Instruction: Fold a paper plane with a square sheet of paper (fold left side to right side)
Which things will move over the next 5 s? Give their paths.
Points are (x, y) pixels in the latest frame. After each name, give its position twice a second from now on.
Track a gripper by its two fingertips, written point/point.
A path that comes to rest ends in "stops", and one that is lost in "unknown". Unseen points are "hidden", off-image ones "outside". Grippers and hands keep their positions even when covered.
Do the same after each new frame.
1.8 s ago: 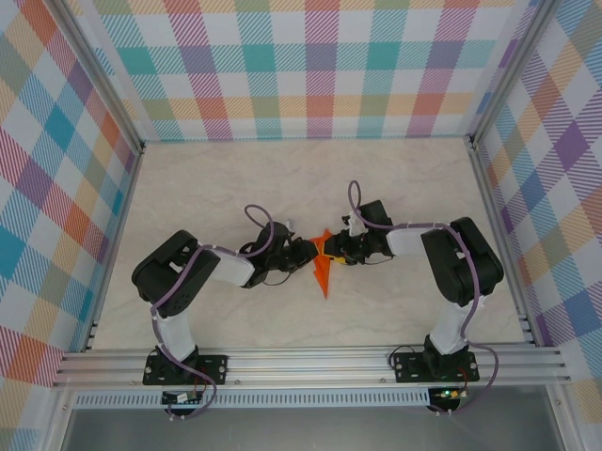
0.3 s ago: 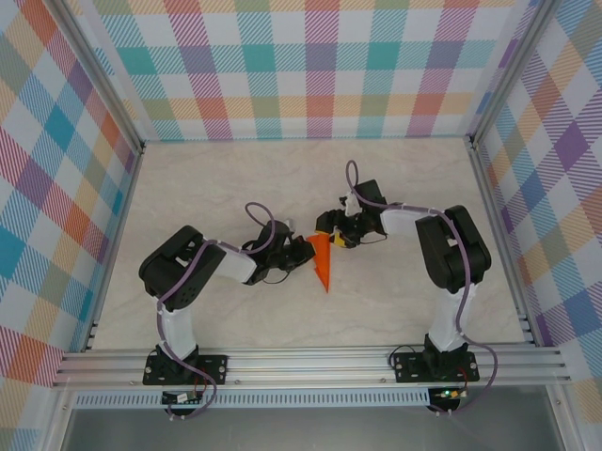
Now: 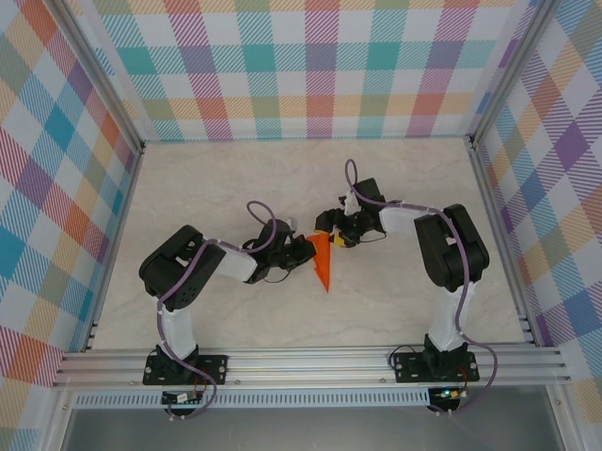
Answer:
robot's right gripper: (314, 231)/(329, 240) (313, 232)/(329, 241) (322, 225)/(336, 233) (337, 278)/(351, 277) (316, 287)/(326, 282) (322, 289)/(330, 285) (324, 290)/(330, 286) (323, 288)/(329, 285) (326, 288)/(330, 286) stops

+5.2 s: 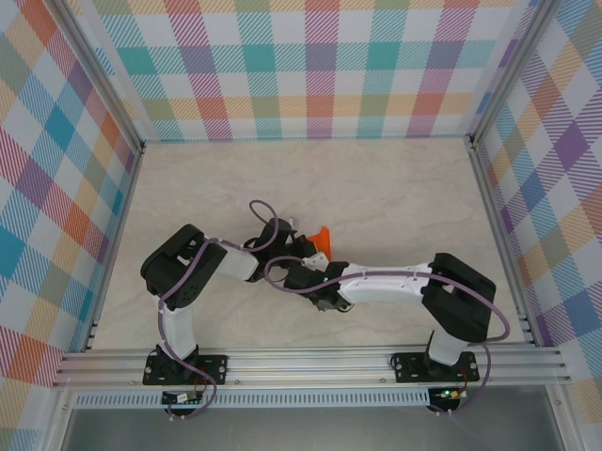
robot's left gripper: (315, 250)/(315, 250) (315, 251)/(315, 251) (315, 251)/(315, 251) (315, 251)/(315, 251) (315, 251)/(315, 251) (315, 251)/(315, 251) (308, 251)/(312, 249) (317, 264)/(325, 262) (317, 279)/(327, 276) (323, 281)/(331, 278) (327, 282)/(332, 280)
robot's right gripper: (328, 291)/(335, 288) (335, 275)/(341, 275) (323, 269)/(326, 270) (325, 245)/(328, 246) stops

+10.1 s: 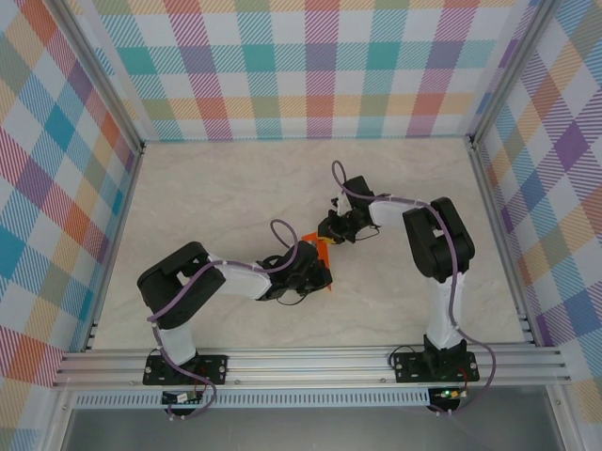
robot's left gripper: (329, 280)/(329, 280) (329, 280)/(329, 280) (329, 281)/(329, 281) (328, 281)/(328, 281) (328, 281)/(328, 281) (313, 270)/(319, 268) (303, 254)/(304, 254) (315, 248)/(315, 248) stops
robot's right gripper: (318, 237)/(321, 238) (323, 212)/(325, 213) (332, 228)/(333, 229) (320, 253)/(321, 254) (317, 249)/(318, 249) (318, 249)/(319, 250) (317, 250)/(318, 250) (317, 249)/(318, 250) (318, 248)/(319, 248) stops

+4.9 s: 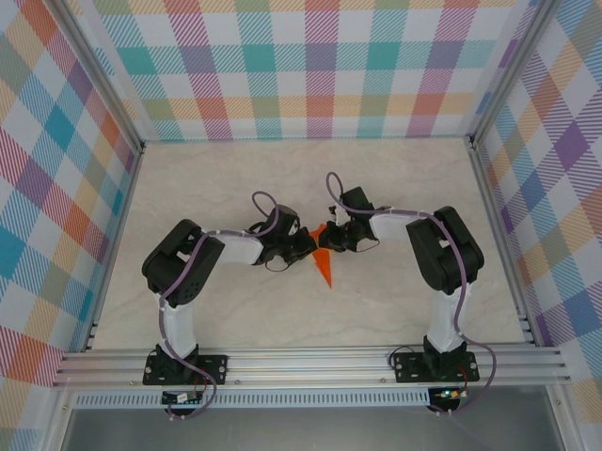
robot's right gripper: (318, 246)/(320, 247) (320, 248)/(323, 248) (317, 270)/(319, 271) (316, 274)/(318, 275) (315, 275)/(318, 276) (317, 269)/(320, 270) (316, 282)/(318, 283) (315, 283)/(318, 284) (322, 293)/(325, 294) (317, 264)/(320, 265) (317, 270)/(319, 272)

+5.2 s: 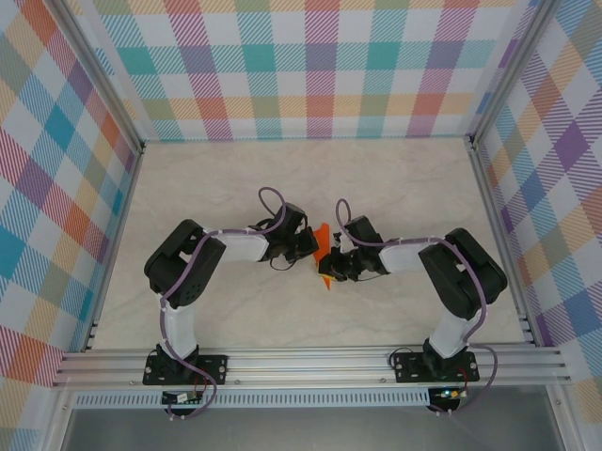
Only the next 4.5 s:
robot's left gripper: (314, 248)/(314, 248) (314, 248)/(314, 248) (314, 248)/(314, 248) (314, 248)/(314, 248) (314, 248)/(314, 248) (314, 248)/(314, 248) (313, 247)/(316, 245) (271, 222)/(283, 216) (234, 247)/(249, 239) (231, 249)/(247, 241)
robot's right gripper: (317, 273)/(320, 274) (316, 282)/(319, 283) (317, 272)/(320, 274) (315, 271)/(318, 272) (314, 283)/(317, 284) (314, 288)/(317, 289) (331, 295)/(339, 297) (322, 265)/(345, 263) (324, 260)/(331, 258) (320, 253)/(321, 253)

